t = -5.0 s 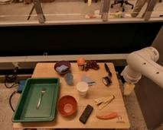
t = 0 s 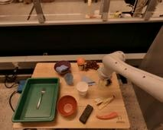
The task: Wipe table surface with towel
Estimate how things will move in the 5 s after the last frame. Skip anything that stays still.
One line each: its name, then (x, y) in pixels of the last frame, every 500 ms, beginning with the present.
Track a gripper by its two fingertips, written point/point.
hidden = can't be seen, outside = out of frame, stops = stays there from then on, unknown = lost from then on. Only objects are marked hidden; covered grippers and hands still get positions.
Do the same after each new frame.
robot's right gripper: (99, 89)/(95, 74) (97, 90)/(94, 75) (96, 91)/(94, 76) (95, 91)/(93, 76) (95, 91)/(92, 77) (94, 91)/(91, 77) (93, 92)/(91, 77) (93, 92)/(91, 78) (93, 92)/(91, 80) (93, 90)/(91, 83) (92, 87)/(92, 86)

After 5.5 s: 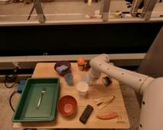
light blue towel: (88, 81) (88, 81) (88, 81) (88, 81) (89, 81) (89, 81) (89, 81) (89, 81) (89, 82) (90, 84) (92, 83)
robot's right gripper: (91, 87)/(89, 80) (90, 88)/(86, 75) (89, 87)/(85, 74) (89, 86)/(86, 76) (88, 83)/(87, 80) (89, 81)/(89, 80) (91, 82)/(90, 81) (89, 83)/(89, 82) (88, 83)/(88, 83) (87, 86)/(87, 85) (94, 86)/(94, 86)

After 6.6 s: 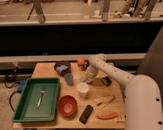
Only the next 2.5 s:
light blue towel: (84, 80) (92, 88) (95, 86) (92, 82) (86, 82) (82, 82)
robot's right gripper: (86, 82)/(86, 81) (92, 87)/(92, 87) (98, 88)/(97, 87) (96, 83)/(95, 82) (88, 82)/(88, 81) (86, 85)/(85, 84)

